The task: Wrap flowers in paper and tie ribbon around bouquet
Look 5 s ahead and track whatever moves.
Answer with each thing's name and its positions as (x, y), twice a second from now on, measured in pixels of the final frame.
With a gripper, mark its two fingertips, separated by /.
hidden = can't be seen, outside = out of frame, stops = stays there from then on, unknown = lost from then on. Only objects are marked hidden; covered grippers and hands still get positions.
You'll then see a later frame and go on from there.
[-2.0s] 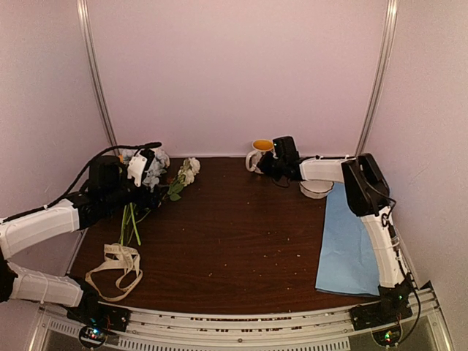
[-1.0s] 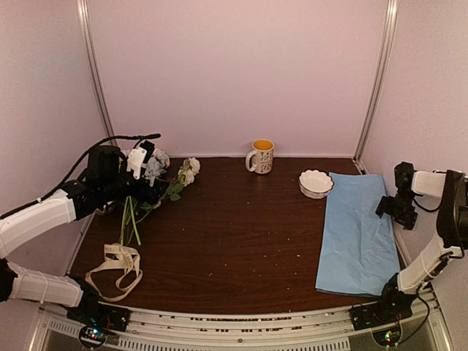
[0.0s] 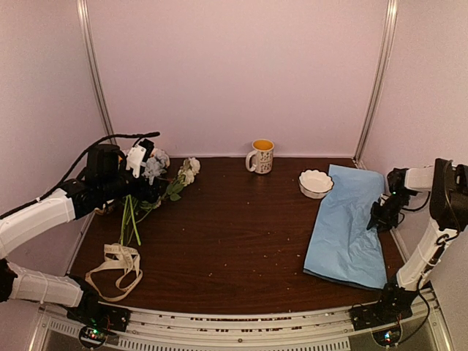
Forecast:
blue wrapping paper: (349, 227) (361, 222) (349, 173) (319, 147) (276, 139) (233, 131) (214, 128) (218, 130) (213, 133) (206, 138) (196, 139)
robot's left gripper: (145, 170)/(168, 183) (145, 170)/(168, 182) (146, 169)/(169, 182) (165, 155)/(177, 167) (149, 120)/(149, 146) (149, 112)/(152, 134) (153, 116)/(147, 143) (172, 125)/(172, 138) (178, 136)/(182, 148) (182, 146)/(182, 146) (179, 155)/(180, 156)
robot's right gripper: (368, 228)/(375, 231) (381, 218)/(381, 218) (395, 161)/(395, 161) (313, 132)/(313, 132) (256, 139)/(256, 139) (255, 138)/(255, 138) (255, 138)/(255, 138) (256, 139)/(256, 139) (255, 142)/(255, 142) (258, 150)/(278, 144) (224, 161)/(248, 150)

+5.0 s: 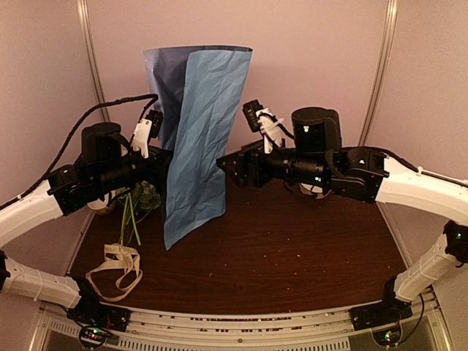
blue wrapping paper: (195, 139) (197, 139) (206, 146) (222, 152) (219, 184) (217, 229) (226, 247) (236, 246) (238, 248) (238, 251) (238, 252)
robot's left gripper: (180, 156)/(181, 156) (187, 154)/(188, 154) (185, 156)/(185, 156) (159, 149)/(159, 149) (142, 145)/(142, 145) (168, 181)/(168, 181) (181, 204)/(182, 205) (187, 197)/(192, 200) (176, 174)/(190, 182) (128, 187)/(142, 187) (130, 203)/(140, 202)
robot's right gripper: (219, 161)/(243, 149) (187, 159)/(214, 148) (228, 136)/(232, 135) (299, 129)/(299, 129) (309, 176)/(309, 176) (301, 232)/(301, 232) (306, 247)/(306, 247) (316, 246)/(316, 246) (319, 243)/(328, 244) (324, 230)/(333, 231) (319, 233)/(329, 234)

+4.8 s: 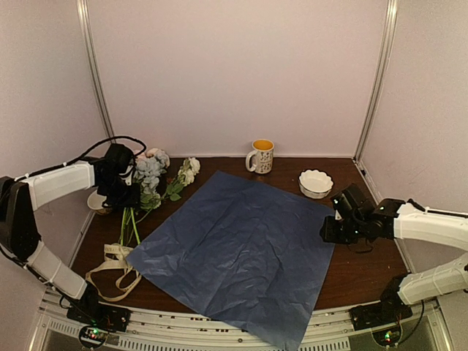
robot's left gripper: (128, 204)/(140, 204) (131, 204)/(138, 204) (129, 203)/(135, 202) (131, 203)/(137, 202) (133, 198)/(134, 198) (124, 191)/(126, 190) (131, 203)/(132, 202) (127, 206)/(133, 205) (130, 211)/(136, 209) (136, 228)/(145, 226) (138, 221)/(139, 221)
robot's right gripper: (320, 233)/(330, 234) (318, 233)/(328, 234) (317, 234)/(326, 234) (316, 233)/(325, 233) (317, 231)/(326, 231) (317, 228)/(326, 229) (315, 223)/(325, 223) stops

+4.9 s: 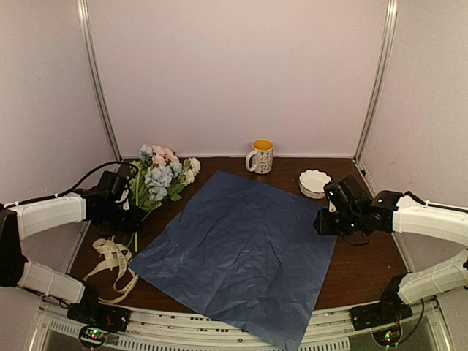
orange flower: (137, 195) (123, 158) (178, 130) (234, 103) (252, 113) (241, 152) (231, 190) (227, 207) stops
white long-stemmed flower: (132, 195) (130, 195) (130, 195) (130, 195) (130, 195) (130, 195) (130, 195) (130, 194) (129, 192) (127, 189) (117, 166)
pink rose: (146, 183) (144, 184) (144, 184) (144, 184) (144, 184) (144, 184) (144, 184) (143, 184) (142, 184) (141, 185) (138, 189)
robot's left gripper: (140, 227)/(142, 227) (127, 206)/(128, 205) (171, 181)/(172, 182) (217, 196)/(218, 197) (209, 194)/(221, 206) (142, 192)/(160, 191) (119, 203)/(136, 199) (122, 212)/(128, 211) (122, 207)/(126, 206) (124, 206)/(125, 206) (114, 189)/(114, 189)
robot's right gripper: (314, 224)/(324, 225) (314, 224)/(324, 224) (264, 180)/(274, 178) (209, 154)/(220, 151) (238, 155)/(239, 155) (238, 228)/(239, 228) (239, 231)/(250, 226) (247, 226)/(258, 220) (251, 234)/(262, 228) (253, 233)/(264, 226) (254, 229)/(265, 223)

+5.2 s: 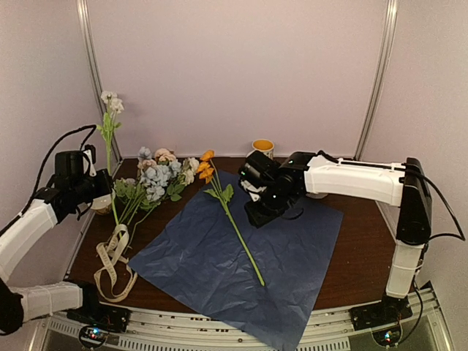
white long-stemmed flower: (111, 150) (140, 92) (184, 100) (198, 102) (231, 140) (235, 193) (235, 208) stops
pink rose: (137, 189) (137, 189) (137, 189) (137, 189) (137, 189) (137, 189) (137, 189) (134, 187) (124, 164) (126, 123) (183, 100)
robot's left gripper: (111, 179)/(112, 179) (135, 146)/(136, 147) (185, 156)/(185, 156) (189, 154)/(189, 155) (148, 150)/(169, 147) (119, 183)/(139, 178) (118, 202)/(129, 198) (128, 211)/(129, 211) (119, 193)/(120, 192) (119, 168)/(120, 168) (167, 164)/(168, 164)
robot's right gripper: (251, 222)/(262, 216) (197, 191)/(209, 181) (174, 179)/(185, 171) (189, 173)/(190, 173) (243, 194)/(243, 194) (255, 235)/(255, 235) (250, 235)/(259, 231) (250, 231)/(260, 227) (254, 223)/(263, 219) (241, 192)/(251, 189) (187, 138)/(199, 140)

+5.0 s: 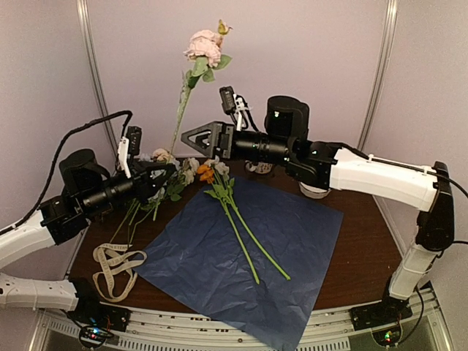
pink rose: (187, 99) (215, 122) (229, 168) (235, 203) (225, 222) (223, 226) stops
robot's left gripper: (173, 166)/(174, 167) (182, 176)/(190, 182) (149, 173)/(171, 174) (139, 190)/(160, 189) (126, 197)/(138, 195) (122, 213)/(133, 210) (122, 213)/(129, 212) (130, 211)/(130, 211) (131, 204)/(132, 204) (130, 206)/(137, 205) (134, 202)/(135, 202)
robot's right gripper: (183, 137)/(196, 140) (193, 139)/(193, 139) (242, 176)/(243, 175) (249, 216)/(251, 215) (246, 218)/(255, 213) (252, 220)/(261, 215) (255, 225)/(264, 219) (256, 226)/(265, 220) stops

